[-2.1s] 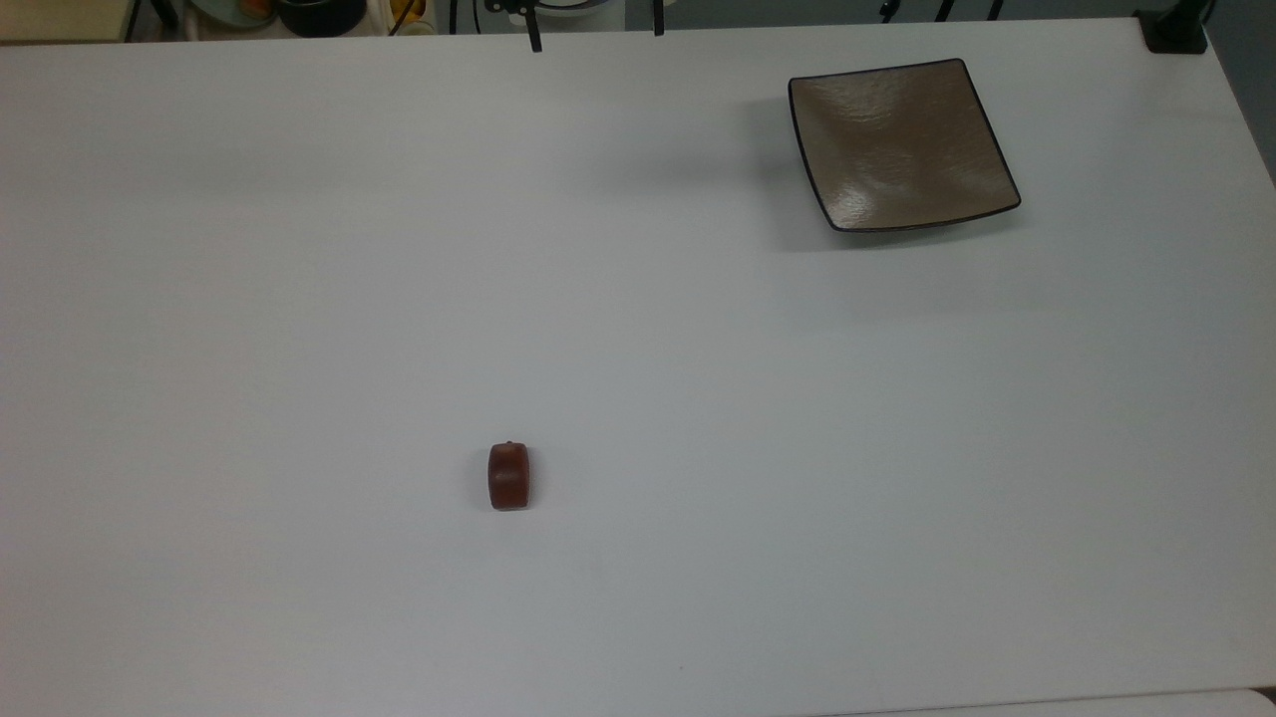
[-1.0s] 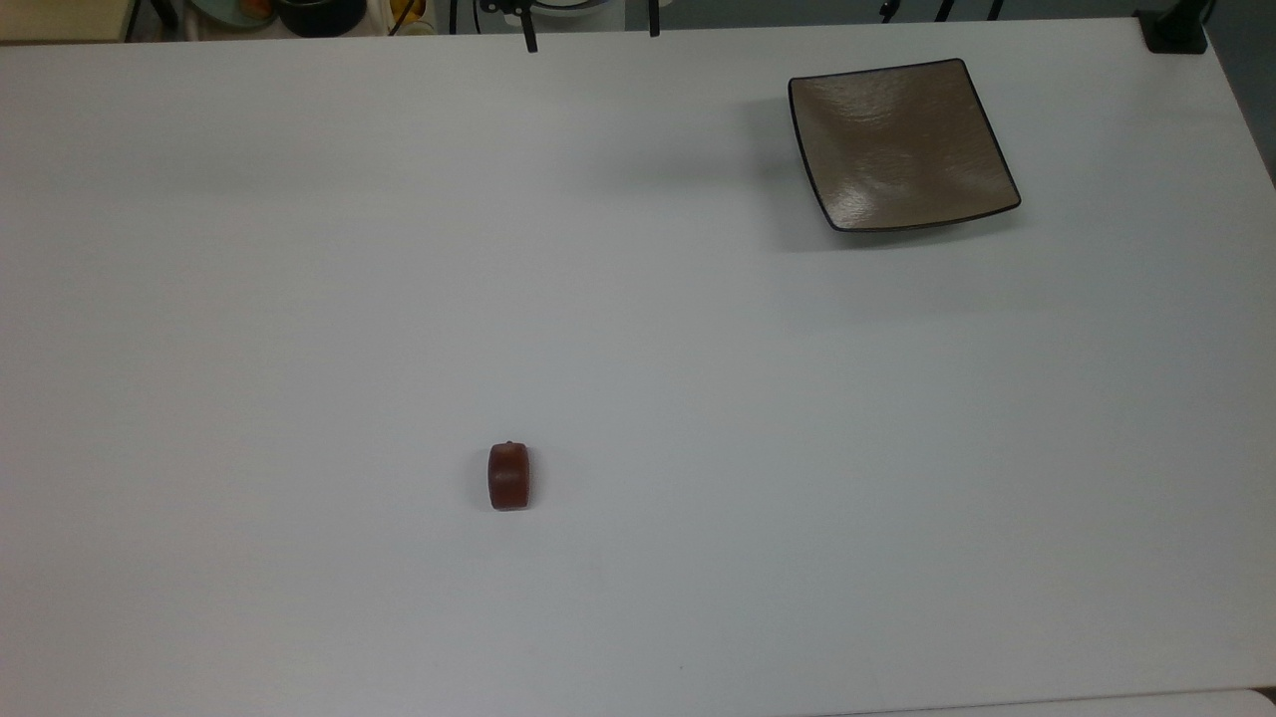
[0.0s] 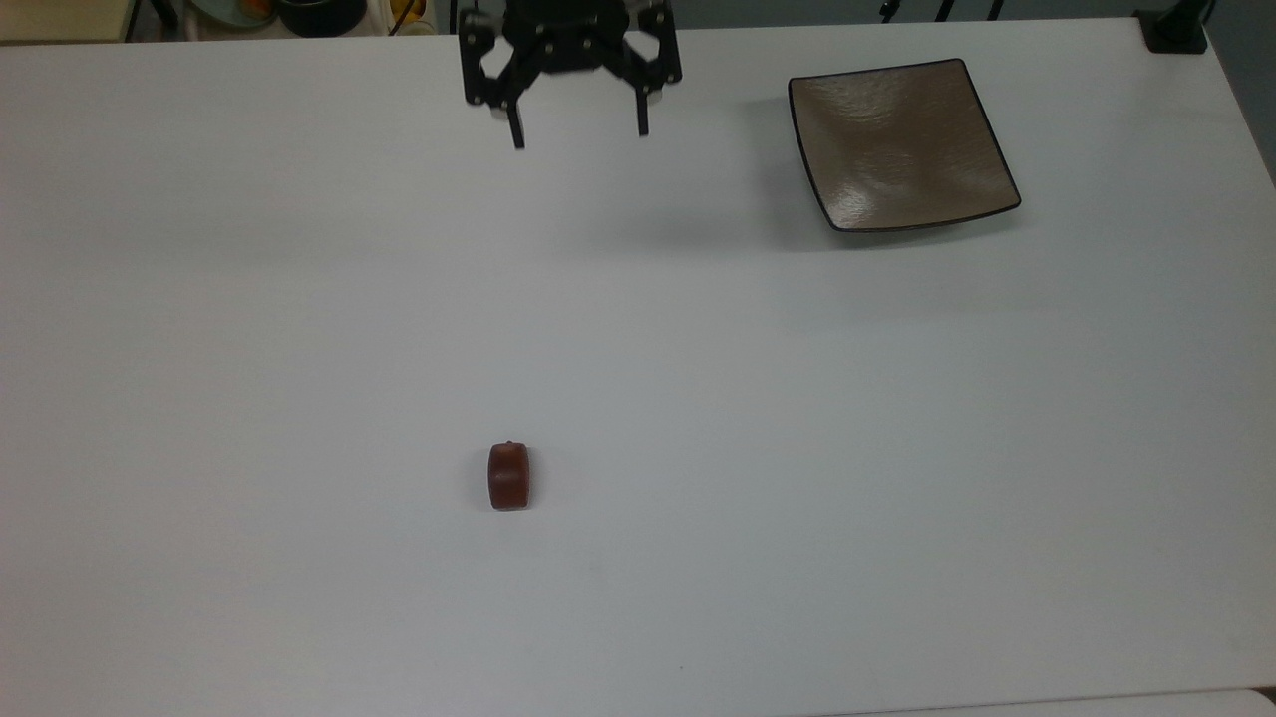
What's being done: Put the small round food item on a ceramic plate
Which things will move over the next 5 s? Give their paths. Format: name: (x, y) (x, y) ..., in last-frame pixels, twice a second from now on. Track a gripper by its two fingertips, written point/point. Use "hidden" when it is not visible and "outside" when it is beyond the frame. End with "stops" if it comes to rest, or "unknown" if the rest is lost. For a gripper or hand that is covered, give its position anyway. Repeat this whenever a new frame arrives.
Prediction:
small reddish-brown food item: (508, 476) (508, 476) (508, 476) (508, 476) (508, 476) (508, 476) (508, 476) (512, 476) (517, 465) (516, 396) (555, 201)
gripper: (525, 148)/(635, 135) (473, 248)/(585, 243) (459, 362)/(561, 362) (459, 436)/(557, 438) (462, 462)/(557, 464) (466, 484)/(559, 486) (481, 492)/(563, 493) (507, 497)/(544, 497) (511, 496)/(532, 496) (508, 418)/(530, 418) (546, 212)/(571, 211)

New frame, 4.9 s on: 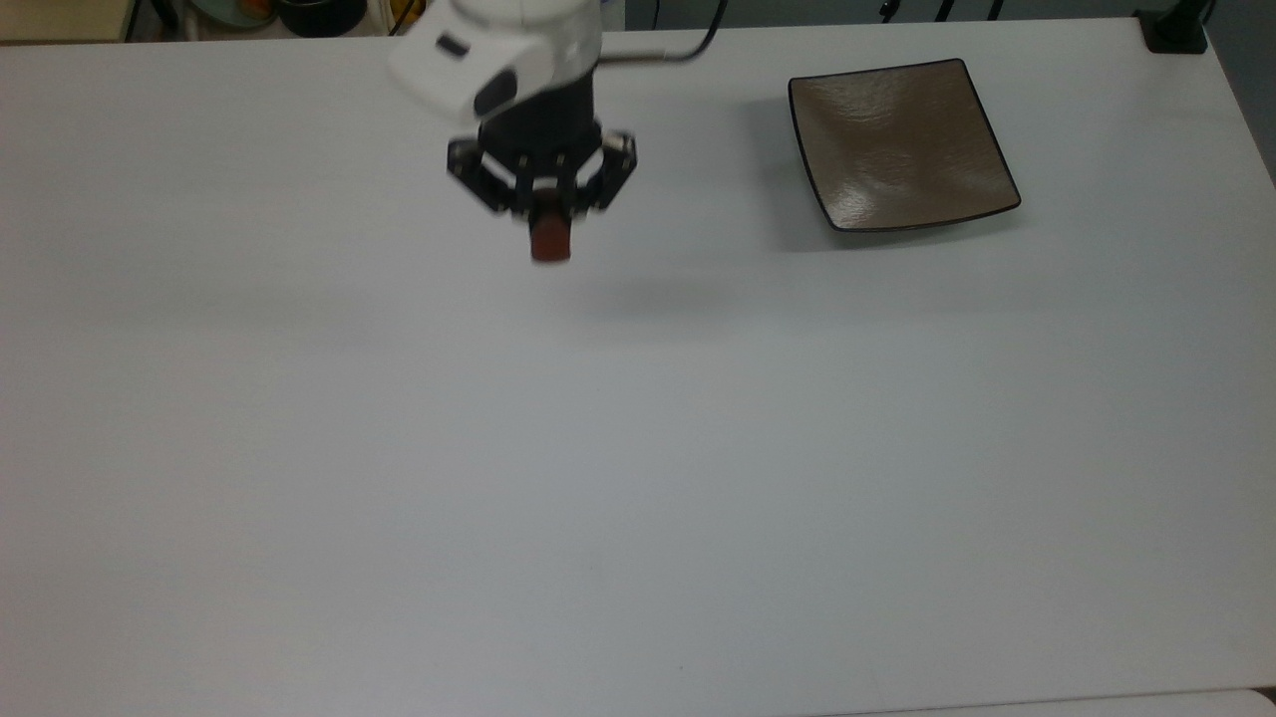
small reddish-brown food item: (550, 227) (594, 107) (682, 51) (817, 28) (904, 29) (920, 93) (909, 129) (897, 157) stops
gripper: (540, 241)/(565, 239) (565, 109)/(589, 107) (669, 69)/(691, 64) (802, 45)/(824, 40) (893, 43)/(915, 39) (907, 114)/(928, 110) (898, 152)/(918, 150) (885, 180)/(909, 177) (866, 176)/(940, 167) (842, 134)/(930, 136) (712, 37)/(818, 55)

